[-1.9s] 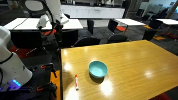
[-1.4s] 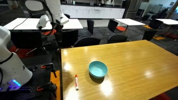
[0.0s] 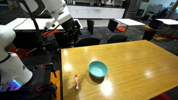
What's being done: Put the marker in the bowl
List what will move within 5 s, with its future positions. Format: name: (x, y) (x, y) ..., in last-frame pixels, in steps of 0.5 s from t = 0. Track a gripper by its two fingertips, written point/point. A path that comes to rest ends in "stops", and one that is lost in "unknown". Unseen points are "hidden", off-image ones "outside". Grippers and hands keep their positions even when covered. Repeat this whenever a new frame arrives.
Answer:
gripper: (76, 44)/(81, 35) (80, 50)/(87, 41) (80, 56)/(90, 47) (79, 57)/(90, 48) (79, 59)/(90, 50) (75, 63)/(87, 56) (70, 68)/(83, 63) (68, 72)/(81, 67) (66, 75)/(78, 71) (65, 78)/(77, 74) (65, 81)/(77, 78)

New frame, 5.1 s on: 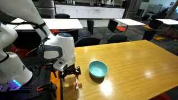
red and white marker: (76, 82) (76, 82) (76, 82) (76, 82) (76, 82) (76, 82) (77, 82) (79, 80) (82, 74) (85, 69) (88, 63)
gripper: (65, 81)/(77, 78) (66, 81)/(78, 78) (69, 79)/(81, 77) (71, 81)/(82, 79) (71, 82)/(81, 80) (73, 83)/(80, 81) (76, 82)/(78, 82) (77, 82)/(80, 81) (81, 76)/(83, 75) (84, 70)/(86, 68) (86, 64)/(88, 62)

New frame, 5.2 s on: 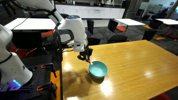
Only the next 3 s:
red and white marker: (89, 61) (92, 62) (95, 64) (96, 66) (97, 68) (98, 70) (98, 71)
gripper: (87, 61)/(89, 60) (90, 62)/(92, 61) (93, 64)/(95, 63) (95, 66)/(96, 65) (95, 68)/(98, 66) (91, 66)/(98, 61) (85, 62)/(92, 56)

